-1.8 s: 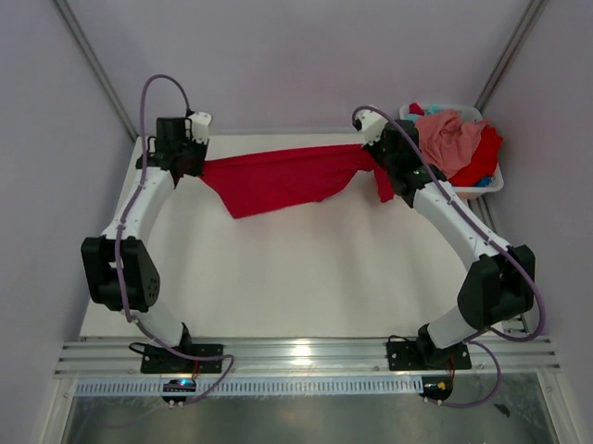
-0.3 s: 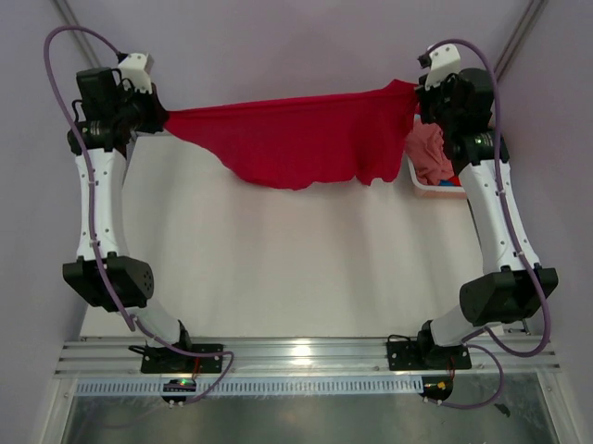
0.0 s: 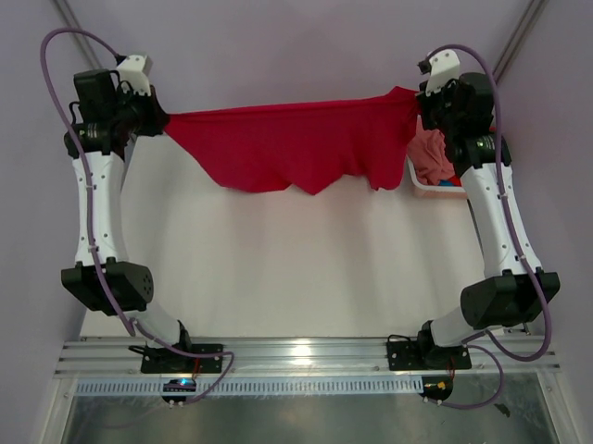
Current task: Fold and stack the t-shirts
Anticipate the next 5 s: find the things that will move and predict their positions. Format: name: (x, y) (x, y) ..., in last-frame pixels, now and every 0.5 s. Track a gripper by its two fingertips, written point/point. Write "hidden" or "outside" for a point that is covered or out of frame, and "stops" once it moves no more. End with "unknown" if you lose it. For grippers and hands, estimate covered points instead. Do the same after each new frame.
crimson t-shirt: (300, 142) (299, 147) (296, 150) (295, 131) (300, 138) (302, 168) (301, 189) (310, 193) (326, 228) (334, 274) (320, 249)
robot's left gripper: (166, 118)/(167, 118) (164, 116)/(164, 116) (178, 116)/(178, 116) (176, 96)/(176, 96) (166, 99)/(166, 99) (161, 132)/(161, 132) (165, 141)/(165, 141) (164, 156)/(164, 156) (170, 197)/(170, 198) (176, 249)/(176, 249) (184, 240)/(184, 240)
robot's right gripper: (425, 101)/(425, 101) (431, 100)/(431, 100) (409, 94)/(409, 94) (408, 75)/(408, 75) (425, 74)/(425, 74) (434, 119)/(434, 119) (429, 128)/(430, 128) (440, 137)/(440, 137) (463, 163)/(463, 163) (480, 213)/(480, 213) (467, 193)/(468, 193)

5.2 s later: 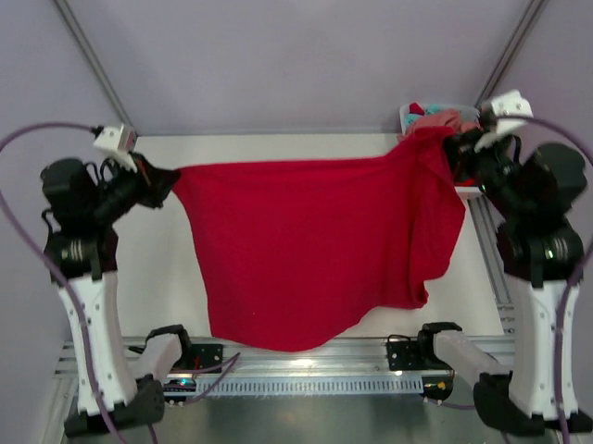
crimson t-shirt: (315, 241) (296, 183) (296, 180) (297, 178) (302, 189) (313, 221) (324, 254) (328, 272) (315, 257) (300, 230) (297, 218)
robot's left gripper: (179, 171)/(179, 172) (189, 134)/(189, 134) (197, 140)/(197, 140) (198, 138)/(198, 138) (196, 139)/(196, 139) (157, 117)/(157, 117) (143, 222)/(143, 222) (153, 249)/(153, 249) (158, 216)/(158, 216) (174, 175)/(174, 175) (189, 161)/(189, 161)
robot's right gripper: (441, 132)/(441, 132) (393, 107)/(393, 107) (388, 115)/(389, 115) (392, 109)/(392, 109) (394, 122)/(394, 122) (457, 86)/(458, 86) (489, 157)/(490, 157) (491, 186)/(491, 186) (453, 169)/(454, 169) (413, 141)/(414, 141) (395, 137)/(395, 137)

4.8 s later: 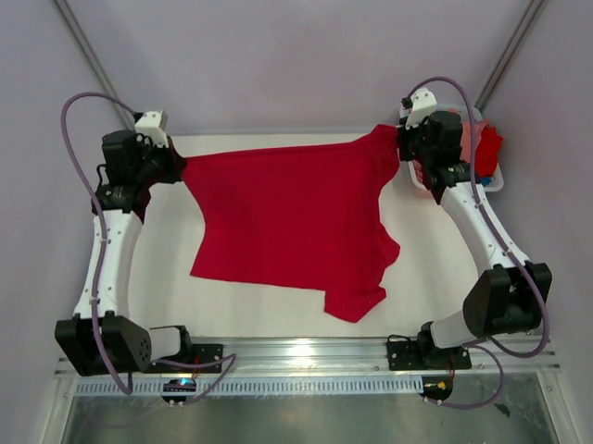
crimson t-shirt: (296, 218) (297, 216) (297, 209) (297, 202) (302, 197) (302, 201) stops
robot's left gripper: (185, 162)/(185, 162) (200, 160)/(200, 160) (207, 159)/(208, 159) (205, 145)/(205, 145) (217, 148)/(217, 148) (200, 147)/(224, 151) (198, 157)/(225, 160) (201, 172)/(229, 177) (214, 196)/(239, 205) (212, 219)/(235, 230) (203, 229)/(227, 240)
robot's right gripper: (400, 138)/(400, 138) (383, 136)/(383, 136) (379, 139)/(379, 139) (376, 133)/(376, 133) (381, 126)/(381, 126) (365, 133)/(388, 123) (370, 160)/(395, 147) (364, 182)/(389, 167) (355, 196)/(377, 176) (355, 223)/(373, 201) (356, 232)/(373, 210)

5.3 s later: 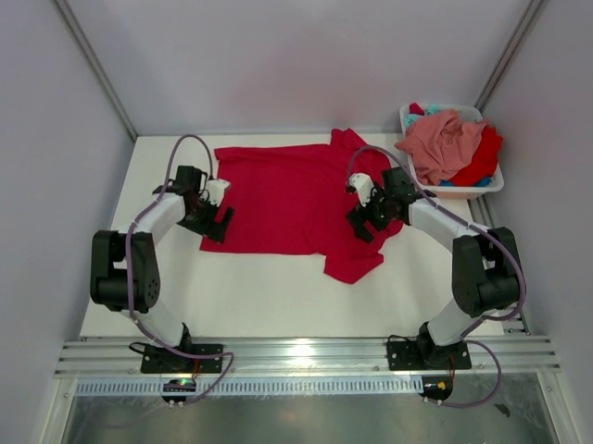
crimson t-shirt: (302, 202) (302, 202) (303, 202) (304, 202) (302, 205) (300, 207) (300, 207) (301, 208) (307, 213) (310, 216) (310, 216)
robot's left gripper: (197, 230)/(223, 241) (200, 238)/(225, 251) (209, 239)/(233, 252) (215, 232)/(238, 245) (212, 249)/(235, 263) (207, 261)/(230, 275) (205, 262)/(228, 277) (205, 260)/(228, 275) (204, 259)/(228, 274) stops
robot's right gripper: (356, 236)/(373, 215) (361, 238)/(379, 219) (361, 239)/(380, 220) (361, 239)/(379, 220) (359, 207)/(378, 187) (356, 214)/(375, 196) (365, 237)/(384, 220) (367, 243)/(386, 226) (377, 251)/(397, 236) (380, 256)/(401, 242) (382, 254)/(403, 239)

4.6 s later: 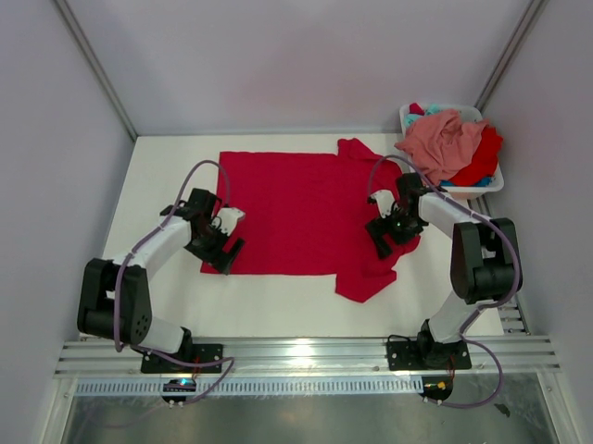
crimson t-shirt: (310, 216) (310, 216) (311, 216) (312, 216) (311, 216) (310, 216) (310, 216) (310, 216) (310, 216) (302, 220) (297, 223)
robot's left gripper: (205, 258)/(228, 273) (204, 254)/(229, 269) (213, 246)/(236, 260) (220, 230)/(242, 244) (208, 249)/(232, 263) (204, 251)/(229, 265) (215, 253)/(237, 269) (216, 257)/(236, 274) (214, 256)/(234, 274) (204, 260)/(225, 277) (192, 271)/(215, 286)
robot's right gripper: (380, 257)/(401, 243) (382, 250)/(403, 235) (382, 230)/(406, 215) (384, 228)/(409, 214) (383, 222)/(407, 207) (381, 216)/(405, 202) stops

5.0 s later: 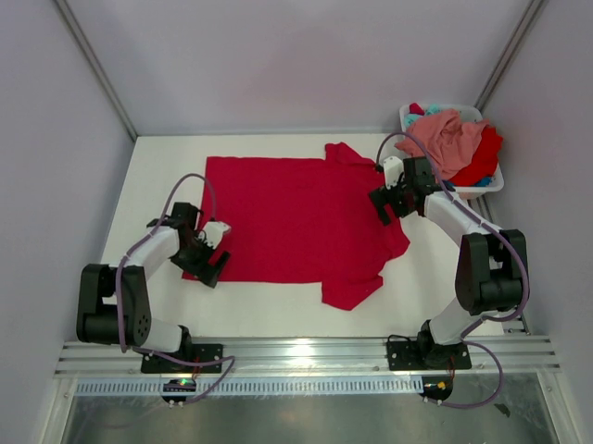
robot's left gripper: (191, 271)/(214, 286) (183, 277)/(207, 291) (177, 278)/(202, 292) (172, 260)/(198, 273) (162, 256)/(191, 267) (157, 218)/(189, 224) (202, 153)/(229, 158) (240, 159)/(263, 168) (227, 157)/(253, 164) (221, 152)/(247, 160) (221, 161)/(246, 169)
robot's right gripper: (381, 218)/(405, 203) (383, 222)/(408, 206) (380, 229)/(404, 213) (386, 242)/(408, 225) (395, 240)/(419, 222) (394, 208)/(421, 193) (356, 144)/(381, 129) (341, 171)/(357, 157) (346, 163)/(365, 148) (350, 172)/(368, 156) (353, 168)/(371, 150)

